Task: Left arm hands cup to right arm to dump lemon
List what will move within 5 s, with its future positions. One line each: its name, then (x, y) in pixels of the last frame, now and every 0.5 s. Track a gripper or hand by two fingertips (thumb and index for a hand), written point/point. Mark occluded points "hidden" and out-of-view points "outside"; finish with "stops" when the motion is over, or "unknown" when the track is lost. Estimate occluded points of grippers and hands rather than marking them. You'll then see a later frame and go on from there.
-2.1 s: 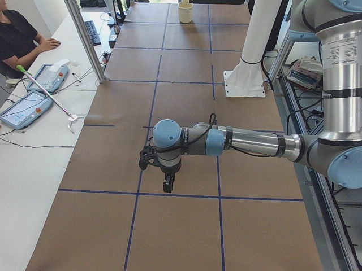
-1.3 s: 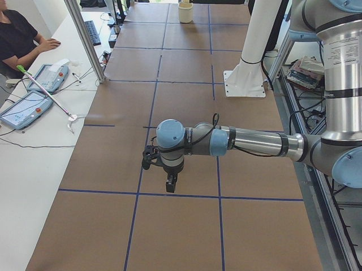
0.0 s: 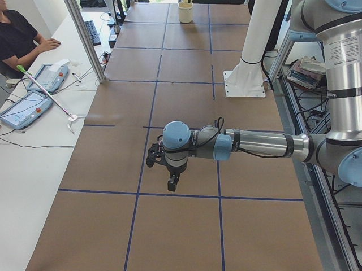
white cup with handle: hidden hidden hidden (167, 151) (166, 146) (163, 130) (160, 115) (169, 91) (175, 71) (173, 65) (171, 58)
human hand on the left: (55, 41)/(61, 43) (49, 42)/(54, 44) (43, 44)/(47, 46) (35, 52)/(39, 54) (28, 65)/(31, 67) stops
robot's left gripper: (174, 187)/(179, 168) (172, 172)/(176, 155) (170, 156)/(173, 140) (170, 159)/(172, 144) (170, 163)/(171, 149) (163, 145)/(163, 144) (162, 118)/(162, 117) (174, 85)/(174, 85) (178, 73)/(178, 73) (177, 68)/(177, 67) (175, 59)/(175, 59)
robot's right gripper: (191, 5)/(190, 1) (191, 7)/(189, 3) (191, 8)/(189, 4) (191, 8)/(189, 4) (191, 8)/(190, 5) (192, 9)/(190, 5) (191, 9)/(189, 6) (185, 18)/(184, 14) (181, 20)/(177, 18) (179, 21)/(174, 19) (180, 26)/(174, 23)

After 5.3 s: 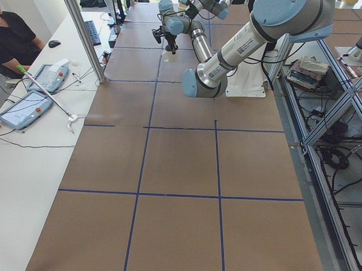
white cup with handle: (170, 54) (170, 50) (173, 47) (176, 46) (178, 46) (180, 45) (183, 45) (184, 44) (185, 44) (186, 43) hidden
robot's left gripper: (174, 54)/(174, 54) (174, 49)/(174, 49) (176, 46)/(175, 46) (179, 46)/(179, 46) (181, 46)/(181, 46) (184, 46)/(184, 46) (187, 45)/(186, 45) (189, 45)/(189, 44) (191, 45)/(190, 44) (194, 45)/(188, 37) (188, 39)/(182, 28)
robot's right gripper: (182, 34)/(176, 29) (189, 47)/(184, 40) (191, 51)/(186, 44) (191, 51)/(186, 44) (190, 51)/(185, 44) (189, 51)/(185, 43) (189, 51)/(185, 44) (189, 52)/(184, 44) (188, 52)/(184, 45) (188, 52)/(184, 44) (185, 48)/(181, 41)

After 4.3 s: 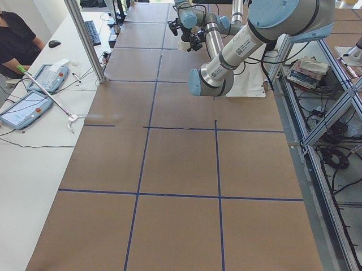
robot's left gripper: (192, 47)/(188, 41) (192, 41)/(187, 32) (182, 40)/(175, 29) (181, 45)/(175, 33) (181, 45)/(175, 34) (181, 45)/(175, 34) (180, 45)/(174, 34) (180, 45)/(173, 34) stops
robot's right gripper: (188, 52)/(184, 45) (187, 51)/(183, 43) (181, 44)/(179, 37) (180, 28)/(179, 24) (184, 16)/(183, 18) (185, 5)/(185, 13) outside/(186, 8) outside/(187, 5) outside/(191, 1) outside outside

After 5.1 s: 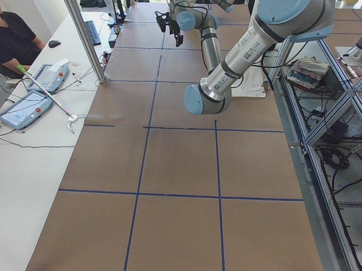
white cup with handle: hidden hidden hidden (167, 16) (166, 28) (169, 36) (175, 42) (175, 41) (174, 40) (175, 39) (173, 42)
robot's left gripper: (177, 47)/(172, 35) (177, 48)/(171, 37) (177, 49)/(172, 38) (176, 49)/(170, 37) (173, 49)/(168, 38) (170, 46)/(166, 35) (177, 49)/(174, 38) (180, 48)/(177, 37) (180, 45)/(178, 39) (179, 43)/(179, 42) (177, 41)/(177, 40)
robot's right gripper: outside outside/(184, 8) (172, 3)/(175, 14) (163, 16)/(167, 24) (166, 37)/(168, 35) (175, 51)/(176, 43) (178, 53)/(178, 44) (176, 50)/(176, 42) (176, 50)/(176, 42) (176, 51)/(177, 43) (178, 56)/(178, 47)

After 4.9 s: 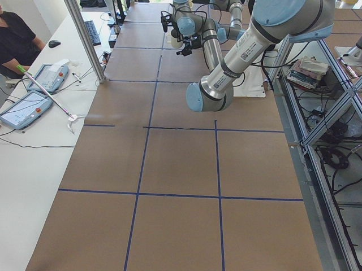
white cup with handle: (175, 39) (168, 51) (163, 70) (165, 106) (167, 142) (170, 145) (171, 147) (172, 149) (172, 150) (172, 150) hidden
robot's left gripper: (179, 42)/(178, 41) (170, 44)/(170, 44) (163, 74)/(163, 73) (161, 118)/(161, 117) (165, 145)/(165, 144) (169, 149)/(169, 149) (169, 153)/(170, 148) (161, 153)/(164, 137) (154, 161)/(160, 144) (160, 179)/(167, 160) (167, 185)/(172, 165)
robot's right gripper: (177, 54)/(178, 45) (179, 57)/(178, 48) (176, 53)/(176, 44) (173, 43)/(173, 35) (173, 37)/(174, 29) (175, 30)/(176, 25) (175, 24)/(176, 19) (179, 14)/(179, 10) (190, 9)/(189, 4) (195, 5)/(194, 1) (196, 4)/(195, 0)

